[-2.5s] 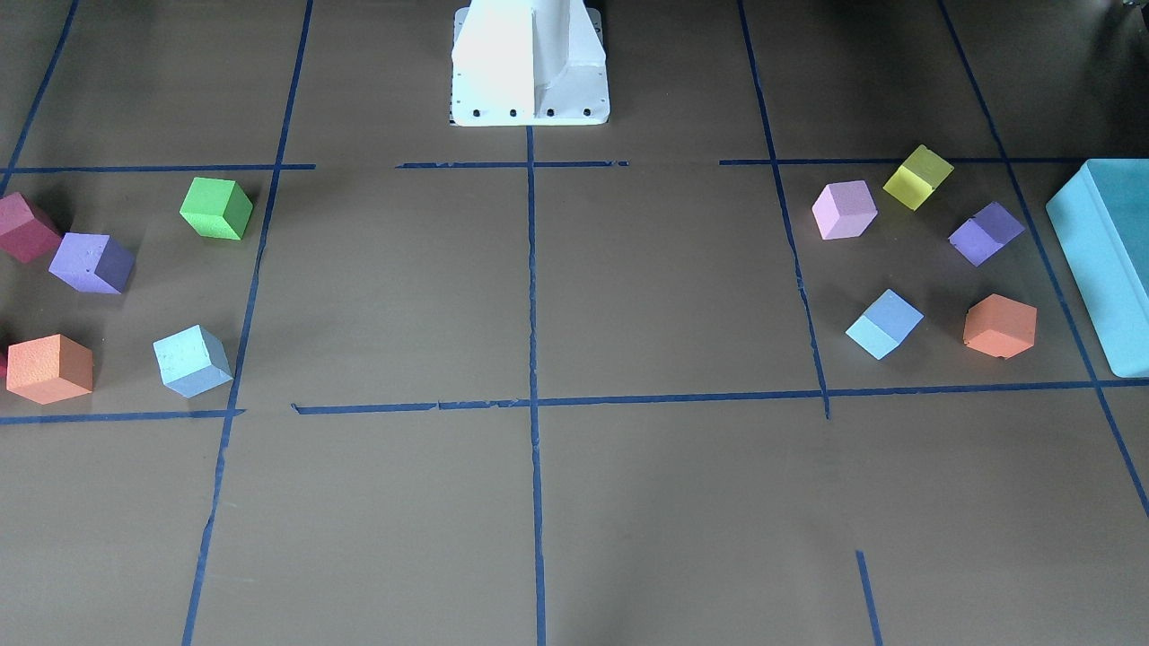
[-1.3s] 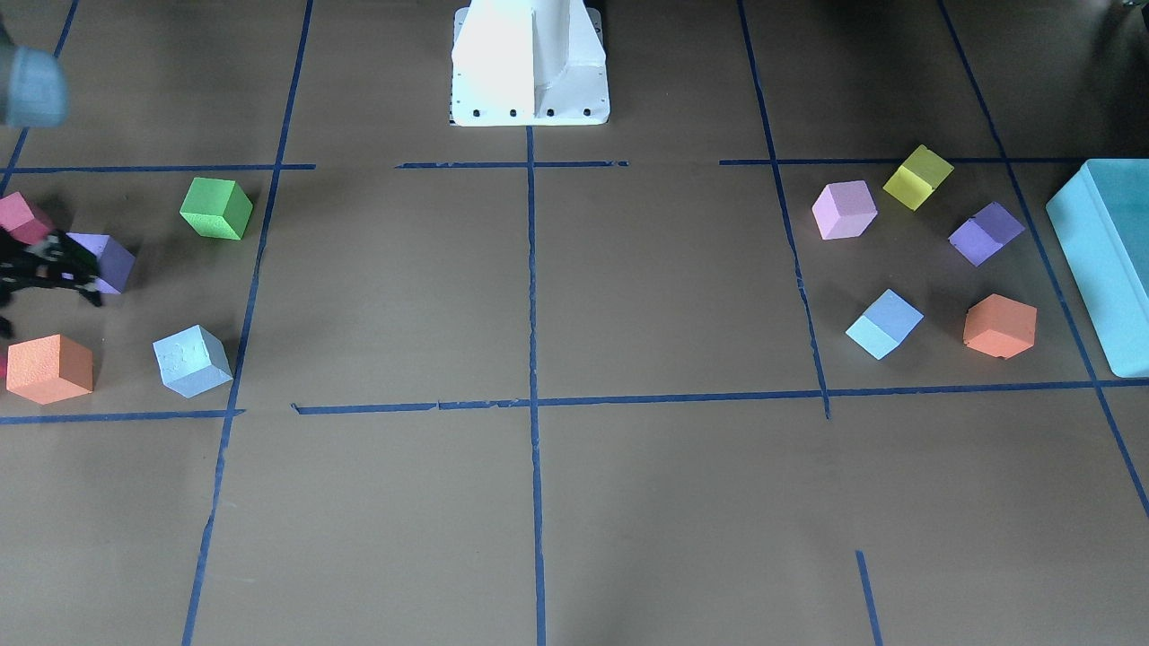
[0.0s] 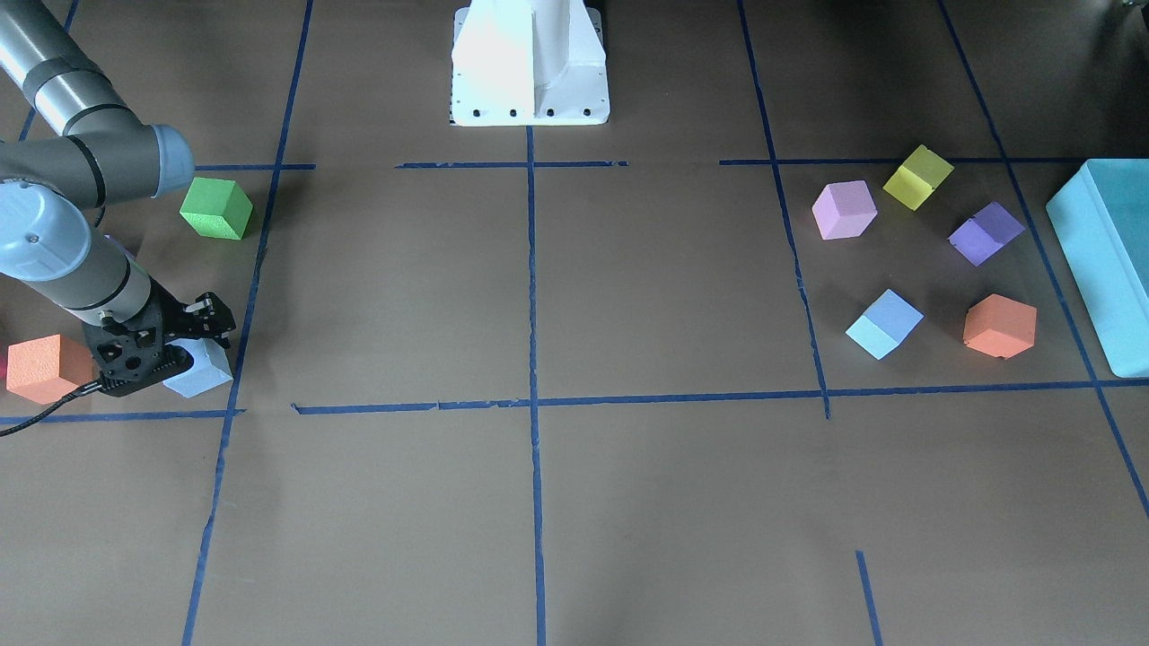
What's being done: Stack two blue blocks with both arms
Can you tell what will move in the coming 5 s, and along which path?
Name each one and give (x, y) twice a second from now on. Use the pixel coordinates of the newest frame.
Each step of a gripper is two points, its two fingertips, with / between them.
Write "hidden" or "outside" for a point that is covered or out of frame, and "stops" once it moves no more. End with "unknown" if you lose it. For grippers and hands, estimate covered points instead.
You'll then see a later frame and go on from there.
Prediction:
light blue block: (192, 361) (306, 351) (419, 341) (532, 331) stops
robot's left gripper: outside outside outside outside outside outside outside outside outside outside (1136, 263)/(1065, 240)
robot's right gripper: (226, 345)/(165, 369) (253, 355)/(212, 368) (404, 352)/(365, 356) (560, 329)/(522, 326) (562, 328)/(525, 325) (554, 330)/(515, 329) (571, 322)/(504, 324) (447, 344)/(365, 353) (102, 351)/(5, 381) outside outside

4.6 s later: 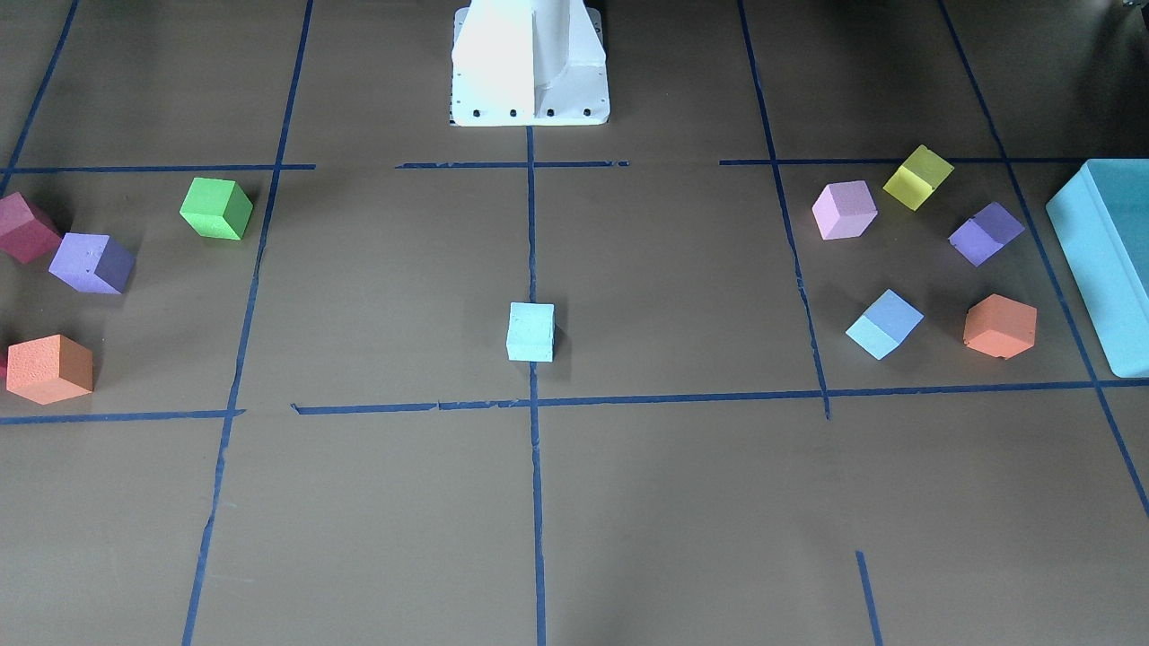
light blue block: (883, 323) (883, 323) (883, 323) (883, 323) (883, 323) (881, 322) (861, 321) (817, 321) (773, 321) (690, 315) (603, 308)
robot's left gripper: outside (1101, 269)/(1032, 246) (970, 316)/(904, 293) (946, 332)/(885, 300) (928, 331)/(870, 297) (912, 332)/(857, 299) (893, 335)/(850, 310) (871, 338)/(838, 319) (802, 334)/(763, 322) (630, 309)/(588, 306) (562, 309)/(518, 307)

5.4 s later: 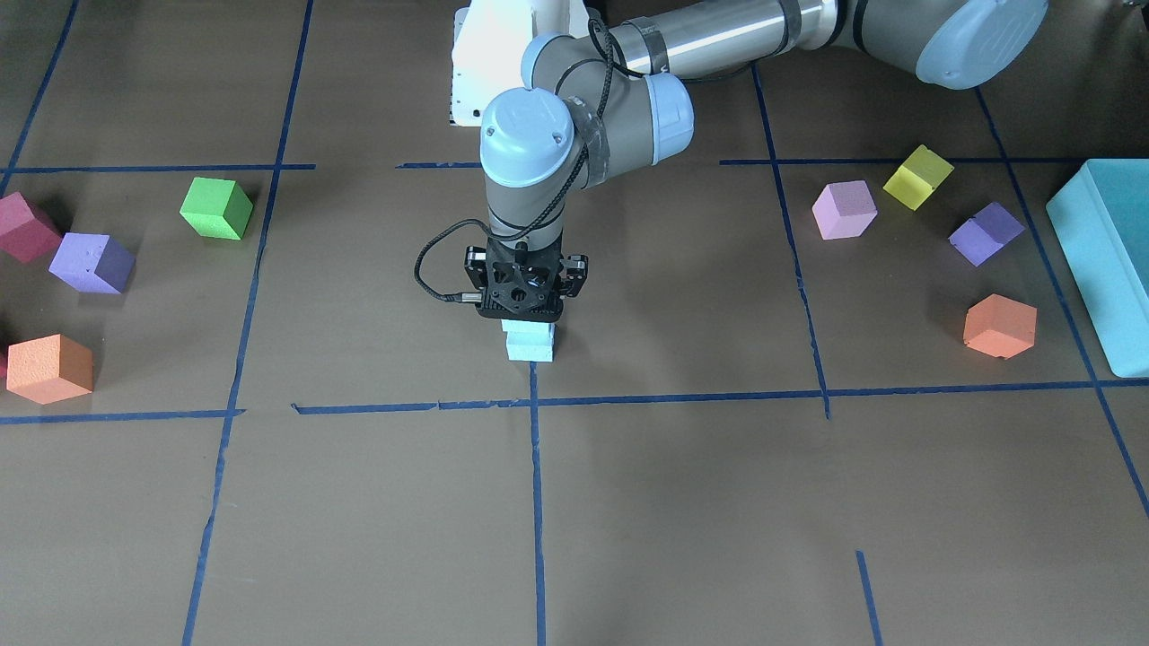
robot's left gripper: (547, 309)/(501, 305) (551, 314)/(504, 309) (580, 319)/(507, 312) (731, 296)/(656, 282) (1033, 282)/(955, 256) outside/(1143, 199) outside stops

